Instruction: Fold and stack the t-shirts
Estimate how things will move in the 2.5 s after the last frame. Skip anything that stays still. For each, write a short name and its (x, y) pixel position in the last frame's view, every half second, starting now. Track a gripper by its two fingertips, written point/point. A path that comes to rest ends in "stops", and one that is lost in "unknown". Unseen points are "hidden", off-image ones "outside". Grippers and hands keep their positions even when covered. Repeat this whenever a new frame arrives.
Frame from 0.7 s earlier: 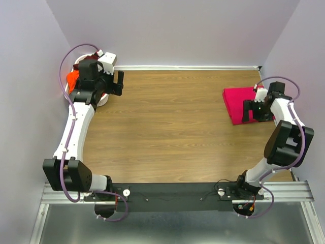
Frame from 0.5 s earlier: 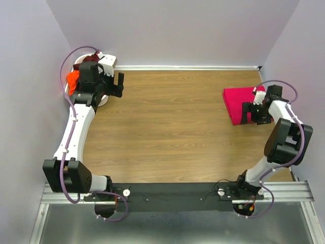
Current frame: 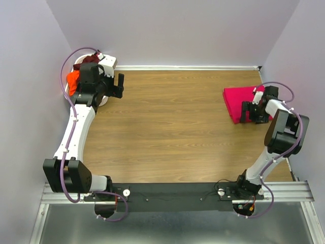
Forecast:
folded pink-red t-shirt: (247, 104) (248, 95) (248, 87) (248, 83) stops
robot's left gripper: (105, 83)/(122, 88) (104, 84)/(122, 88) (105, 84)/(122, 88) (106, 86)/(123, 90) (107, 84)/(124, 89) (117, 89)/(131, 95)
robot's right gripper: (241, 121)/(255, 123) (240, 109)/(255, 112) (240, 102)/(254, 103) (239, 97)/(253, 98) (238, 100)/(253, 101) (233, 91)/(248, 89)

